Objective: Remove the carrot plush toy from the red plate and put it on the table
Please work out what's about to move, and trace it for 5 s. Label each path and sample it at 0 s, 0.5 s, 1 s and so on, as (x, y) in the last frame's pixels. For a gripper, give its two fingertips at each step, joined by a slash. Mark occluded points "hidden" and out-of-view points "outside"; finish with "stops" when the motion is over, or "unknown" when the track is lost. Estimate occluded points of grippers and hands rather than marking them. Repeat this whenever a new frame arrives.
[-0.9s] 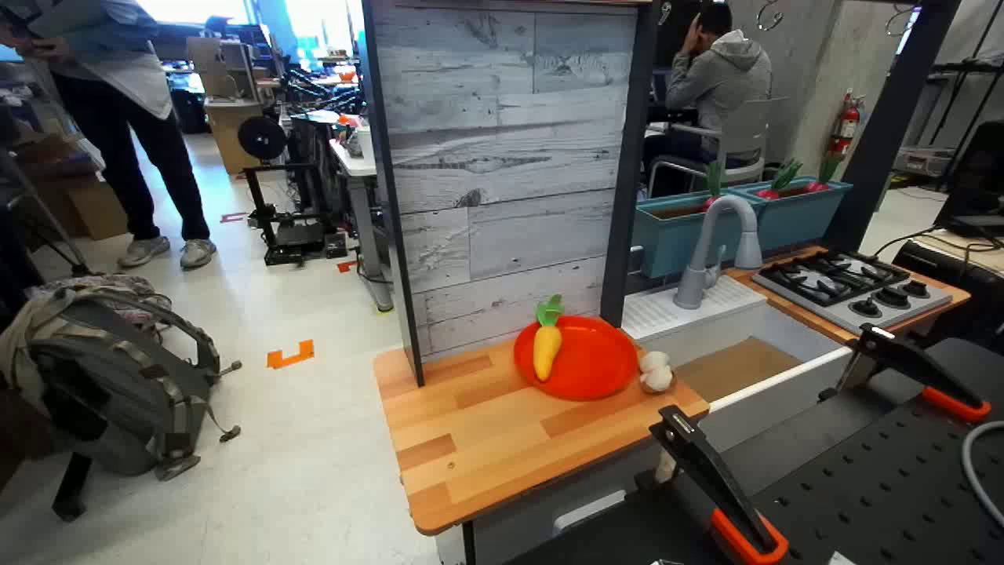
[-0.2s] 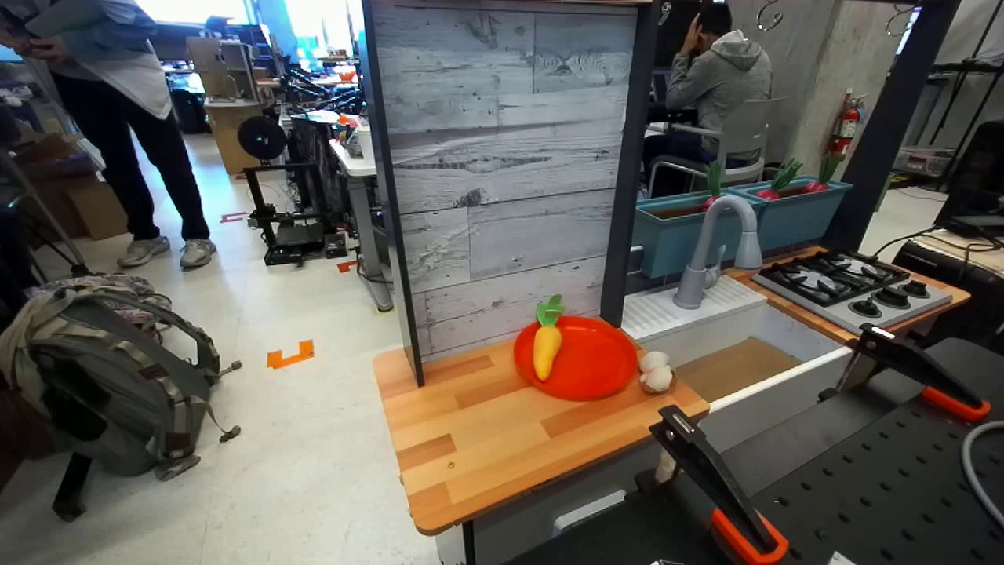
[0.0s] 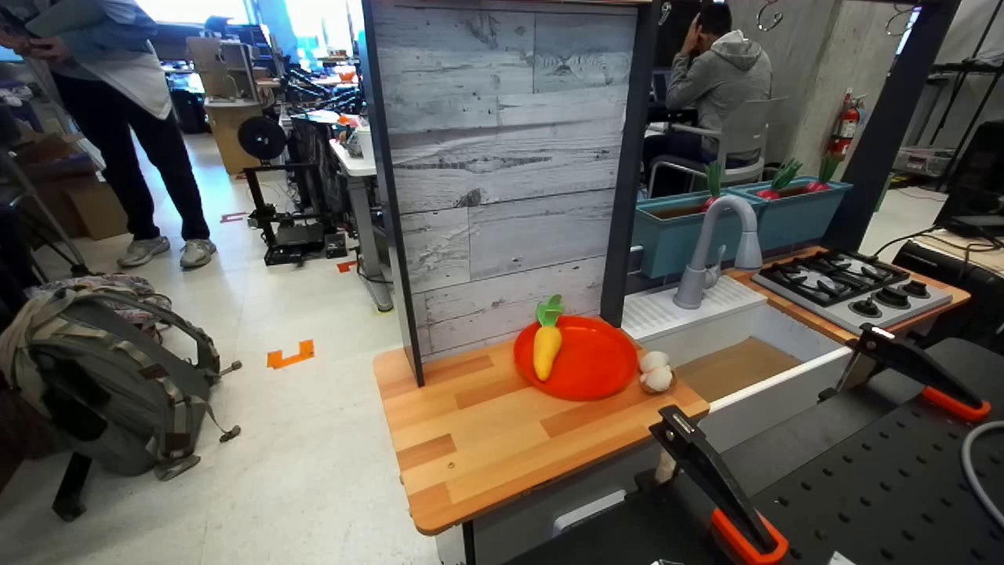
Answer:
carrot plush toy: (546, 341) (546, 341) (546, 341) (546, 341) (546, 341) (546, 341) (546, 341) (545, 342) (542, 340) (533, 326) (511, 347)
robot gripper: outside outside (637, 139)/(701, 146) (579, 238)/(645, 239) (557, 281)/(621, 281) (544, 309)/(605, 310) (530, 338)/(589, 340) (536, 348)/(569, 349) (542, 347)/(551, 349) (536, 331)/(540, 334) (516, 349)/(522, 352)

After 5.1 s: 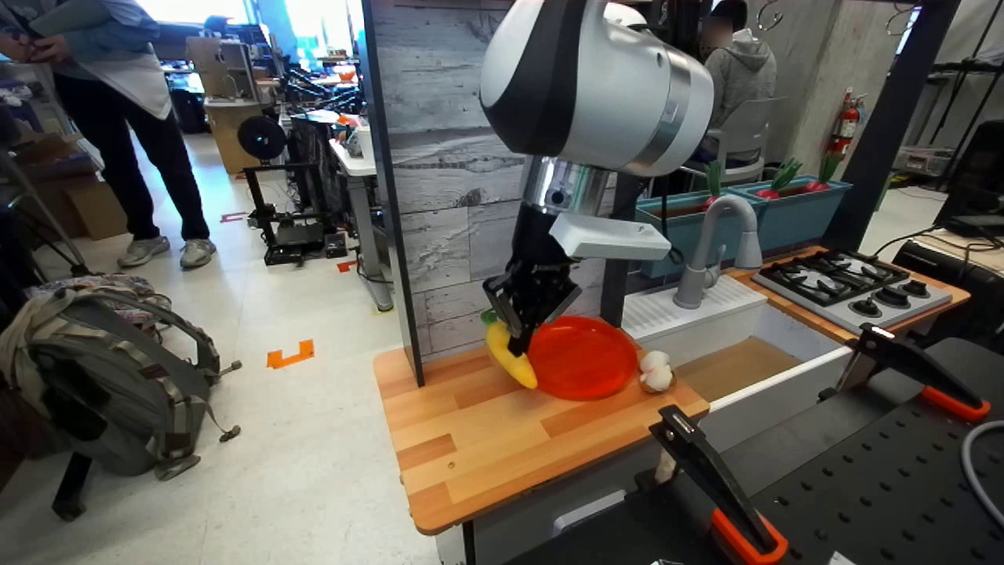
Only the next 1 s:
carrot plush toy: (508, 350) (500, 381) (491, 411)
robot gripper: (513, 352)/(519, 355) (500, 382)/(515, 378) (487, 413)/(510, 402)

